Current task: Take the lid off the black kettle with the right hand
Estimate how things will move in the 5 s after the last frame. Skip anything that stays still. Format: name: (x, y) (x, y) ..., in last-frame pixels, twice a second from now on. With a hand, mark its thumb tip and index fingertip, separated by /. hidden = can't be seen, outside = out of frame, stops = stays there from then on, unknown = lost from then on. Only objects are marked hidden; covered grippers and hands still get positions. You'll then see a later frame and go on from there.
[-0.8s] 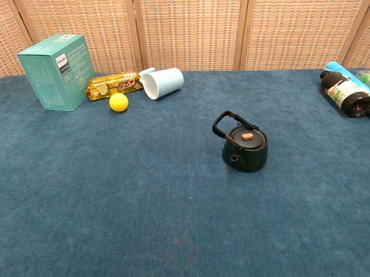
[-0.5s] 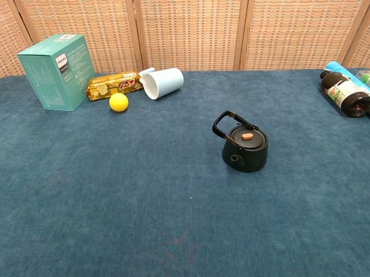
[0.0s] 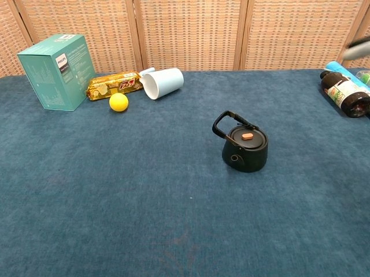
black kettle: (243, 146) (243, 146) (243, 146) (243, 146) (261, 140) (268, 134) stops
black kettle lid with orange knob: (247, 138) (247, 138) (247, 138) (247, 138) (264, 133) (271, 128) stops
five-fingered robot hand: (369, 89)/(345, 56) (277, 137)/(227, 106) (239, 142)/(187, 130) (236, 141)/(209, 141) (256, 122)/(235, 121) (276, 104)/(243, 99) (271, 113)/(252, 96) (264, 118)/(257, 104) (264, 122)/(263, 113) (268, 126)/(266, 119) (268, 129)/(265, 122)

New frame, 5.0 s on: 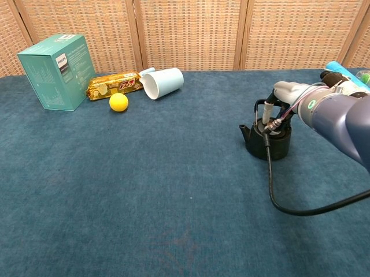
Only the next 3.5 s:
black kettle lid with orange knob: (271, 128) (272, 127) (273, 126) (271, 121) (262, 122) (269, 178) (279, 200) (279, 200)
five-fingered robot hand: (268, 129)/(265, 122) (271, 129)/(269, 122) (274, 128)/(272, 122) (271, 121)/(270, 115) (263, 122)/(259, 116) (273, 177)/(258, 163) (308, 178)/(266, 131) (369, 118)/(343, 74)

